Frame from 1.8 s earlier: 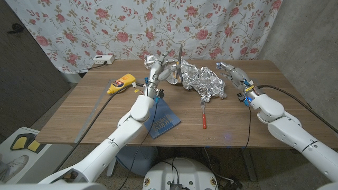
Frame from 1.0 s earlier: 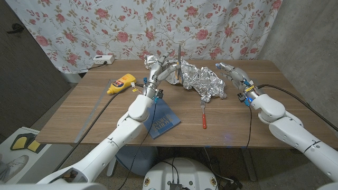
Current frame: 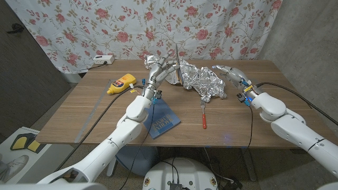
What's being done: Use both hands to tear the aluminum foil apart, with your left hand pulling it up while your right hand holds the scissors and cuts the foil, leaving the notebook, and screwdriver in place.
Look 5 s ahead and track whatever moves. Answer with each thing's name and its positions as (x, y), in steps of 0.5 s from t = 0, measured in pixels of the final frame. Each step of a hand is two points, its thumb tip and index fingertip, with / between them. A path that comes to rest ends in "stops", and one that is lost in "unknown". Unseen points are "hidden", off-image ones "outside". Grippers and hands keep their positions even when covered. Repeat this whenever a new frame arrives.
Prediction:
left robot hand: (180, 66)/(172, 51) (180, 65)/(172, 52) (180, 65)/(173, 52) (181, 65)/(175, 53) (182, 65)/(176, 53) stops
right robot hand: (219, 73)/(212, 67) (216, 72)/(210, 68) (213, 71)/(209, 69) (209, 70)/(204, 69) (207, 71)/(203, 69) (206, 72)/(202, 70) (205, 73)/(201, 71) (204, 74)/(200, 72) (203, 75)/(199, 73) stops

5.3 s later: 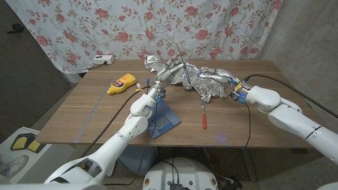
grey scissors with yellow accents: (184, 66) (185, 66) (187, 66) (188, 66) (189, 67) stops
left robot hand: (184, 64)/(179, 54) (185, 64)/(180, 54) (186, 64)/(182, 54) (188, 65)/(184, 55) (189, 65)/(185, 55) (189, 65)/(186, 56) (190, 65)/(186, 56) (190, 65)/(186, 56) stops
right robot hand: (200, 75)/(196, 73) (199, 76)/(195, 73) (198, 76)/(195, 74) (197, 77)/(194, 74) (196, 77)/(193, 75) (196, 78)/(192, 75) (195, 78)/(192, 75) (194, 78)/(191, 75) (194, 78)/(190, 75) (194, 79)/(189, 75) (193, 79)/(187, 76)

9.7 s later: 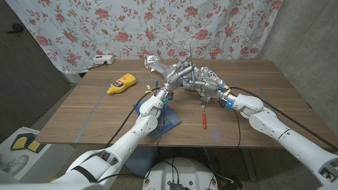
right robot hand: (190, 82)/(183, 79) (189, 82)/(183, 79) (192, 83)/(186, 79) (195, 83)/(187, 79) (195, 82)/(189, 81) (195, 81)/(190, 83) (196, 81)/(190, 84) stops

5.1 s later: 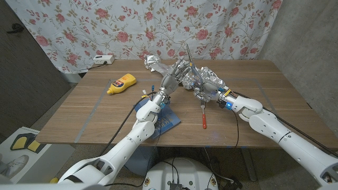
grey scissors with yellow accents: (194, 70) (198, 68) (201, 67) (203, 70) (205, 73) (205, 76) (205, 77) (204, 78) (204, 78) (204, 80) (204, 81)
left robot hand: (189, 63)/(184, 58) (183, 61)/(179, 55) (179, 60)/(174, 54) (176, 61)/(171, 55) (173, 62)/(168, 56) (171, 62)/(166, 56) (169, 61)/(165, 56) (166, 65)/(167, 58) (167, 70)/(168, 61) (168, 72)/(170, 63) (168, 74)/(172, 65)
right robot hand: (196, 78)/(192, 83) (200, 75)/(194, 81) (202, 74)/(195, 80) (204, 76)/(196, 81) (205, 77)/(196, 82) (205, 79)/(198, 86) (205, 80)/(198, 88) (205, 81)/(197, 89) (204, 82)/(197, 91) (204, 84)/(197, 92) (204, 85)/(197, 94)

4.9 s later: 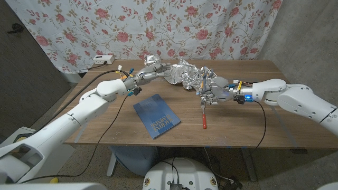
left robot hand: (168, 74)/(171, 65) (166, 76)/(173, 67) (165, 78)/(174, 68) (164, 79)/(174, 68) (165, 80)/(175, 68) (167, 81)/(174, 69) (168, 80)/(175, 70) (169, 80)/(174, 70) stops

